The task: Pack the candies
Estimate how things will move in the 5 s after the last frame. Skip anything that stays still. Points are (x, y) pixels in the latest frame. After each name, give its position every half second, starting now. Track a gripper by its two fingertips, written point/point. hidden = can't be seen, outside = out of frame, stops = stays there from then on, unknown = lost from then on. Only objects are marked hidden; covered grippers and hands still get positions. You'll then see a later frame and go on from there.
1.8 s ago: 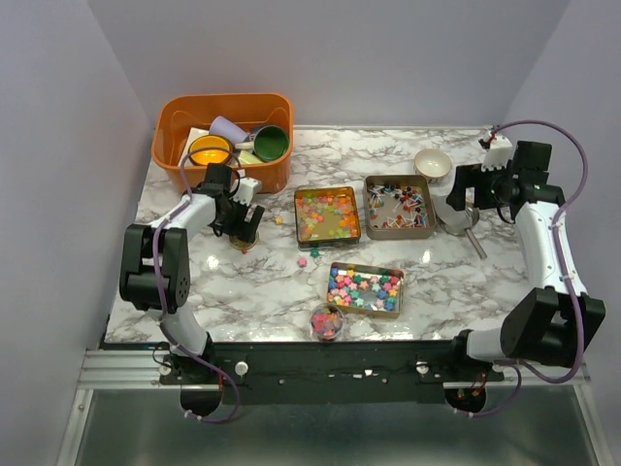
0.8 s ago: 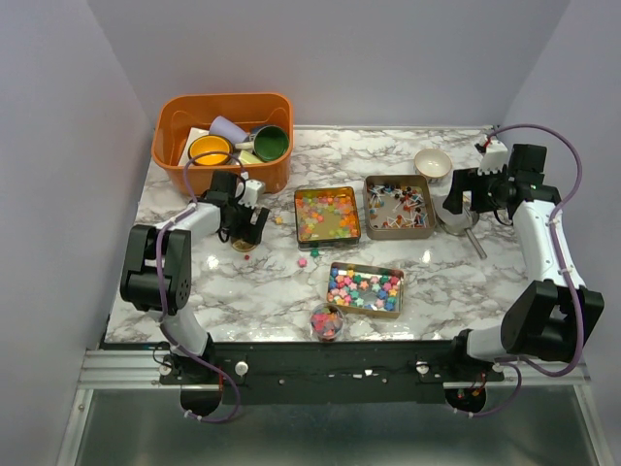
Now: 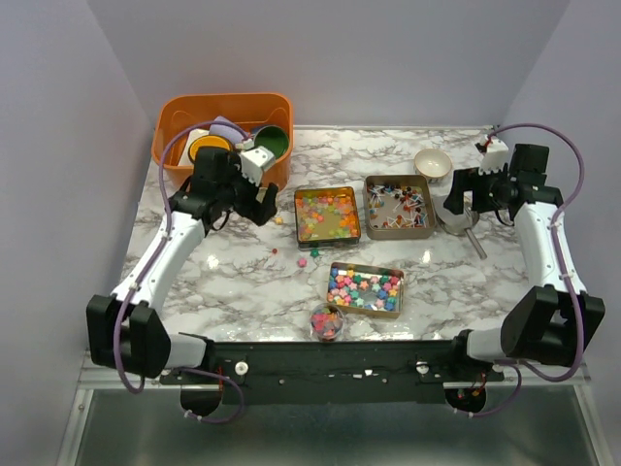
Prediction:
gold jar lid: (258, 202) (303, 278) (326, 312) (332, 318) (333, 320) (331, 320) stops
rectangular tin of star candies: (365, 289) (365, 289) (365, 289) (365, 289) (365, 289) (365, 289) (365, 289) (366, 284) (368, 274) (370, 264) (378, 259)
small red lollipop: (275, 250) (265, 240) (253, 239) (246, 249) (252, 259) (259, 261) hidden hidden hidden hidden hidden
robot's left gripper: (254, 193)/(276, 210) (311, 279)/(314, 309) (324, 297)/(325, 328) (331, 304)/(332, 337) (333, 304)/(335, 336) (332, 299)/(334, 333) (296, 248)/(311, 277) (288, 273)/(308, 287) (292, 268)/(311, 273) (293, 271)/(313, 274) (303, 273)/(314, 302)
robot's right gripper: (445, 204)/(475, 199) (449, 208)/(480, 200) (449, 208)/(481, 201) (447, 219)/(479, 212) (445, 220)/(477, 214) (442, 221)/(472, 214) (406, 245)/(406, 245) (375, 270)/(375, 270) (366, 265)/(366, 265) (376, 242)/(376, 242) (398, 234)/(398, 234)

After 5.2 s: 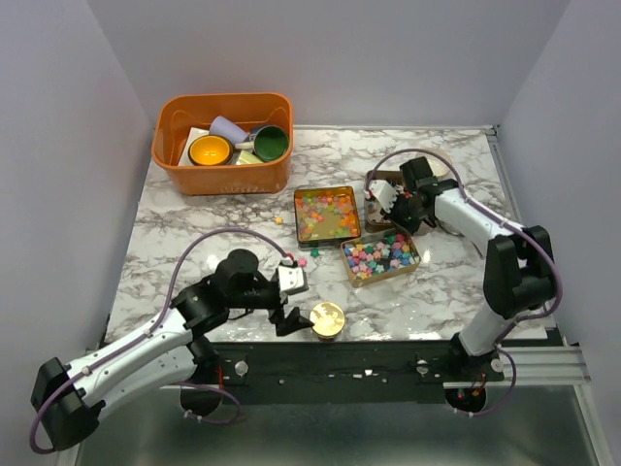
gold jar lid: (327, 317) (327, 317) (327, 317) (329, 314) (335, 305) (338, 300) (339, 298) (342, 298) (348, 299) (354, 300) (362, 304)
glass jar of candies: (327, 322) (327, 322) (327, 322) (329, 319) (335, 310) (338, 305) (339, 303) (342, 303) (347, 304) (353, 305) (361, 309)
robot's left gripper: (309, 289)/(314, 322) (310, 302)/(310, 337) (309, 351)/(309, 351) (313, 358)/(313, 358) (327, 330)/(327, 330) (339, 320)/(339, 340) (323, 301)/(339, 330) (309, 297)/(326, 325) (324, 297)/(339, 324) (348, 292)/(360, 320) (362, 301)/(370, 329)
robot's right gripper: (397, 231)/(397, 231) (395, 222)/(403, 206) (406, 219)/(408, 215) (410, 211)/(410, 210) (414, 206)/(415, 205) (414, 209)/(416, 207) (411, 208)/(416, 203) (407, 201)/(413, 194) (400, 211)/(414, 191) (394, 265)/(396, 239) (366, 280)/(366, 280)

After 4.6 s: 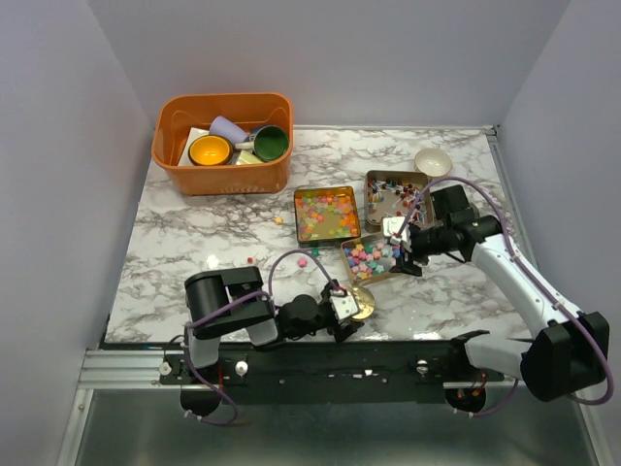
gold jar lid: (358, 302) (364, 304) (369, 307) (372, 308) (374, 307) (375, 305) (376, 304) (376, 303) (378, 303) (380, 304) (379, 297)
glass jar of candies: (357, 307) (363, 309) (368, 311) (371, 312) (373, 312) (374, 310) (375, 309) (375, 308) (377, 308) (379, 309) (378, 303)
robot's left gripper: (353, 295)/(364, 322) (363, 302)/(371, 329) (367, 301)/(375, 328) (367, 301)/(375, 328) (369, 300)/(378, 326) (369, 298)/(379, 324) (369, 297)/(379, 324) (370, 296)/(379, 323) (371, 294)/(381, 320) (373, 295)/(383, 321) (369, 288)/(381, 312)
robot's right gripper: (389, 270)/(388, 244) (365, 285)/(365, 285) (384, 318)/(366, 289) (388, 318)/(365, 290) (394, 320)/(370, 293) (416, 328)/(397, 298) (396, 300)/(377, 271) (391, 307)/(366, 283) (394, 314)/(369, 290) (406, 316)/(384, 288) (419, 301)/(402, 270)

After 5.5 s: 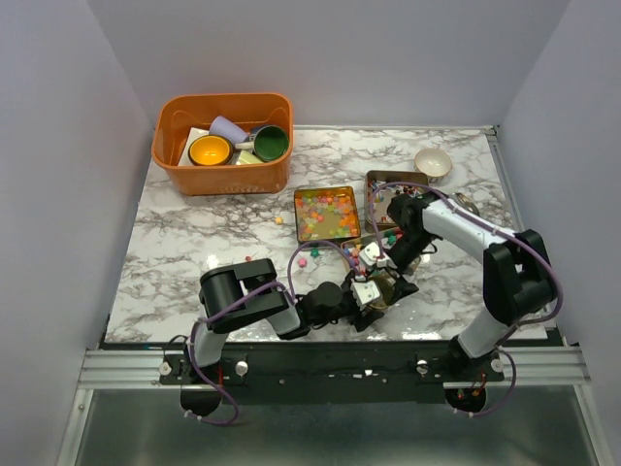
robot's right gripper: (388, 304)/(366, 278) (391, 307)/(368, 282) (417, 314)/(396, 287) (405, 286)/(388, 256) (385, 299)/(364, 274) (392, 303)/(371, 276) (423, 321)/(404, 293) (403, 284)/(391, 255) (387, 295)/(380, 283) (384, 296)/(375, 277) (393, 291)/(374, 262)

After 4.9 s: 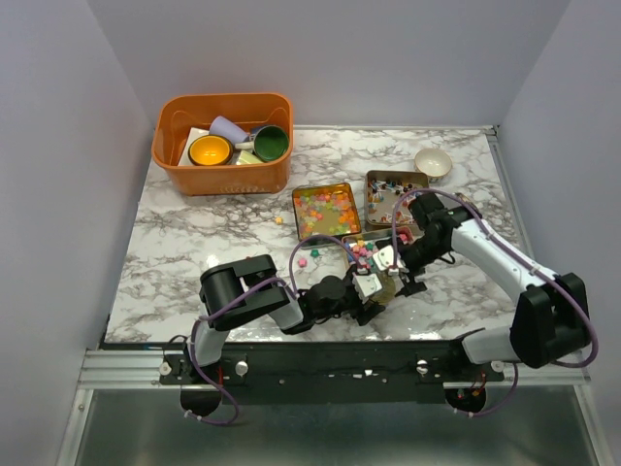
robot's right gripper: (394, 294)/(378, 264) (393, 288)/(371, 263) (393, 296)/(369, 271) (389, 298)/(367, 277) (386, 301)/(371, 275) (381, 303)/(374, 275) (395, 292)/(392, 258) (404, 289)/(388, 258) (398, 291)/(377, 265) (397, 300)/(374, 275) (395, 299)/(375, 276)

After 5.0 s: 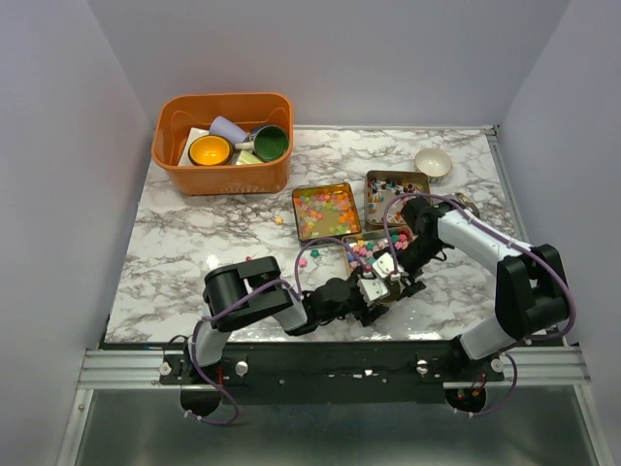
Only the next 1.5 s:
robot's left gripper: (374, 283)/(385, 307) (373, 283)/(386, 310) (362, 296)/(371, 326) (339, 286)/(351, 318)
robot's right gripper: (395, 299)/(376, 275) (395, 301)/(376, 273) (412, 272)/(401, 241) (433, 238)/(456, 207)

